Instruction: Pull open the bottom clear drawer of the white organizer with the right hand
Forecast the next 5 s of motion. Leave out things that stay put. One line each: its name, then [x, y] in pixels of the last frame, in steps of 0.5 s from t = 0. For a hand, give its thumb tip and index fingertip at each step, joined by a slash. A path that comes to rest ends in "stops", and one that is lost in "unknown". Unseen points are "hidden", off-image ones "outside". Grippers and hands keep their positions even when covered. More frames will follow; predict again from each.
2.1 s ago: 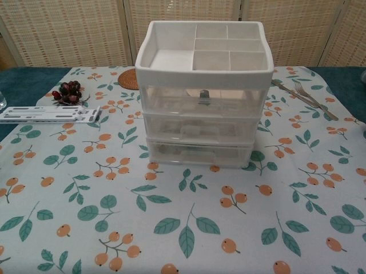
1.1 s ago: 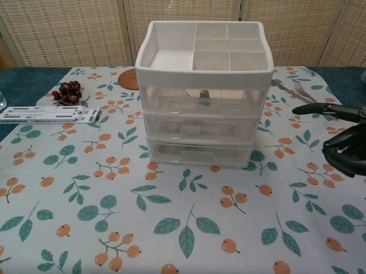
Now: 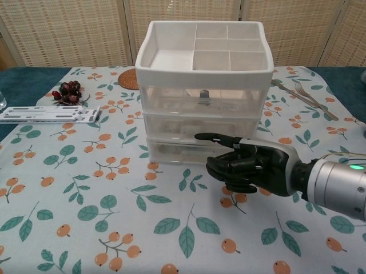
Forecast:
clear plastic drawer: [201, 112] [201, 112] [201, 112] [200, 115] [199, 119] [199, 121] stops
small white cylinder: [192, 130] [192, 130] [192, 130] [191, 132] [190, 136] [191, 137] stops
black and silver robot hand: [208, 166]/[196, 136] [197, 163]/[186, 135] [193, 164]/[184, 136] [193, 166]/[180, 140] [193, 171]/[178, 145] [195, 175]/[180, 147] [198, 182]/[184, 151] [214, 191]/[194, 156] [252, 178]/[222, 139] [275, 154]/[243, 115] [263, 159]/[234, 124]

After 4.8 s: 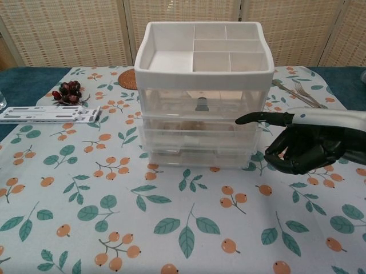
clear plastic drawer: [200, 123] [200, 123] [199, 134] [198, 145] [197, 153] [196, 159] stops
small white cylinder: [192, 139] [192, 139] [188, 150] [186, 164] [185, 174] [184, 182] stops
small dark bottle: [202, 104] [202, 104] [204, 112] [204, 121] [203, 128] [203, 132] stops
round white cap: hidden hidden [200, 123] [199, 133] [199, 140] [198, 145] stops
black and silver robot hand: [266, 157]/[237, 122] [257, 162]/[229, 128] [257, 174]/[224, 146] [260, 184]/[225, 162] [265, 192]/[228, 170] [271, 200]/[230, 177] [279, 196]/[238, 174] [266, 156]/[223, 135] [238, 142]/[197, 123] [212, 151]/[168, 131] [204, 165]/[154, 143]

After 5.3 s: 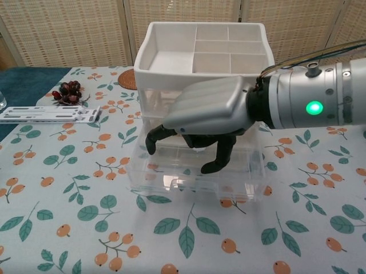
small white cylinder: [184, 182] [184, 182] [184, 182] [183, 183] [183, 183] [185, 184] [193, 187] [192, 186] [185, 169] [204, 144] [273, 155]
black and silver robot hand: [202, 171]/[152, 152] [206, 176]/[154, 164] [213, 178]/[162, 171] [210, 181]/[161, 174] [208, 184]/[169, 179] [207, 184]/[173, 179] [205, 184]/[184, 180] [204, 184]/[182, 179] [195, 172]/[175, 165] [215, 150]/[195, 138] [285, 162]/[263, 148]

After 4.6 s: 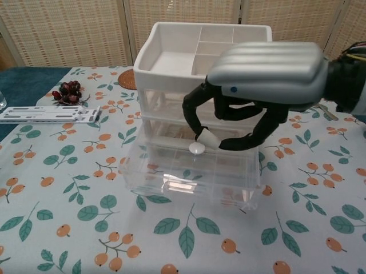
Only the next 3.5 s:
small white cylinder: [209, 139] [289, 159] [281, 176] [276, 186] [274, 191] [271, 197] stops
black and silver robot hand: [221, 145]/[200, 132] [301, 166]/[279, 151] [291, 182]/[273, 168] [285, 192]/[269, 179] [282, 197]/[267, 183] [282, 198]/[261, 169] [308, 171]/[274, 139] outside

